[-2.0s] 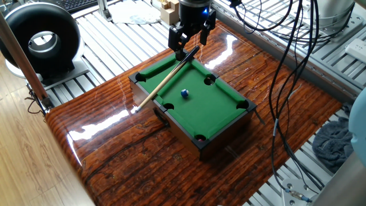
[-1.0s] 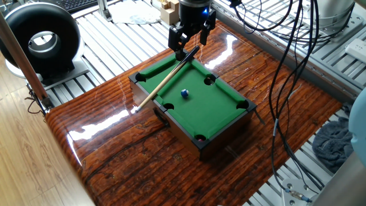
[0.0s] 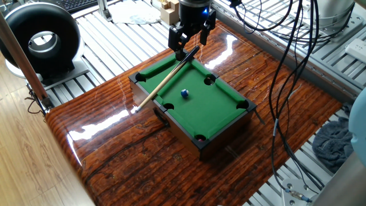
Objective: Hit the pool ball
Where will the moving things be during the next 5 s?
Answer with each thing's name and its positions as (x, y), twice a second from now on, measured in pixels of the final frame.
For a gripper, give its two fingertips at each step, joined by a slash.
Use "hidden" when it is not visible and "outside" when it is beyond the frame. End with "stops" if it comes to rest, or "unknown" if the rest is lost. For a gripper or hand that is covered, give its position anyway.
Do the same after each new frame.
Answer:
gripper: (180, 57)/(202, 45) (180, 57)/(202, 45) (191, 53)/(192, 53) (192, 50)/(192, 50) (186, 49)/(186, 49) (181, 44)/(181, 44) (176, 46)/(177, 46) stops

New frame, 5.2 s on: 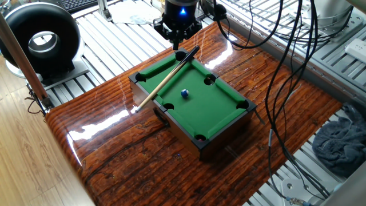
gripper: (175, 47)/(175, 47) (177, 47)/(177, 47) (188, 41)/(189, 41) (198, 42)/(198, 42) (197, 42)/(197, 42) (186, 40)/(194, 40) (179, 37)/(195, 38) (175, 37)/(193, 38) (175, 40)/(192, 42) (180, 49)/(198, 48) (179, 48)/(196, 48)

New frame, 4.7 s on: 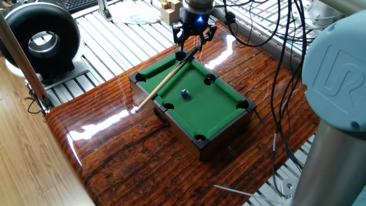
wooden cue stick with black handle: (168, 78) (168, 78) (168, 78) (168, 78) (168, 78) (168, 78) (168, 78) (172, 78) (173, 77) (172, 77) (181, 80)
gripper: (181, 50)/(198, 49) (177, 46)/(194, 47) (177, 48)/(194, 48) (181, 51)/(197, 50) (178, 52)/(195, 51) (180, 54)/(197, 53) (182, 56)/(199, 54) (190, 60)/(205, 57) (190, 57)/(205, 55) (187, 54)/(202, 52) (184, 52)/(199, 51)

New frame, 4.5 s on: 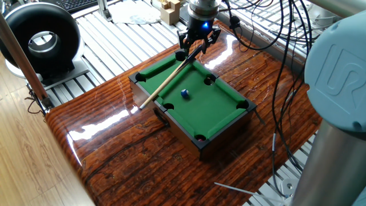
wooden cue stick with black handle: (172, 77) (181, 80) (190, 83) (198, 86) (200, 85) (202, 85) (203, 87) (204, 88) (208, 88) (209, 84) (208, 78)
blue pool ball: (185, 93) (187, 94) (189, 94) (191, 95) (188, 95) (186, 96) (187, 96) (188, 97) (192, 100) stops
gripper: (187, 54)/(202, 52) (184, 52)/(199, 51) (182, 53)/(197, 52) (183, 55)/(193, 54) (188, 57)/(189, 57) (192, 51)/(192, 51) (193, 49)/(193, 49) (194, 51)/(195, 51) (195, 51)/(196, 51) (193, 50)/(194, 50) (191, 44)/(191, 44)

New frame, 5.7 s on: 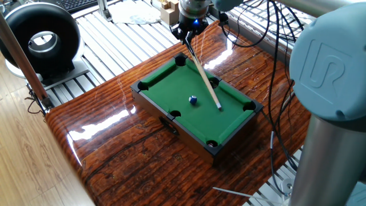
wooden cue stick with black handle: (202, 73) (202, 72) (202, 73) (203, 73) (207, 72) (235, 66) (263, 63) (265, 62) stops
gripper: (185, 42)/(186, 42) (184, 44)/(184, 43) (183, 45)/(186, 44) (182, 45)/(188, 43) (181, 45)/(189, 43) (181, 45)/(189, 43) (192, 52)/(198, 49) (198, 57)/(205, 53) (205, 57)/(213, 51) (214, 57)/(222, 50) (221, 57)/(228, 50)

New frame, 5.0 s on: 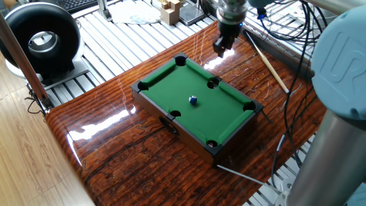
gripper: (220, 57)/(228, 50) (226, 58)/(233, 50) (233, 59)/(241, 50) (237, 60)/(244, 51) (237, 62)/(246, 55) (237, 63)/(247, 58) (236, 61)/(249, 58) (239, 61)/(252, 59) (248, 62)/(261, 59) (257, 62)/(269, 58) (261, 60)/(273, 55)

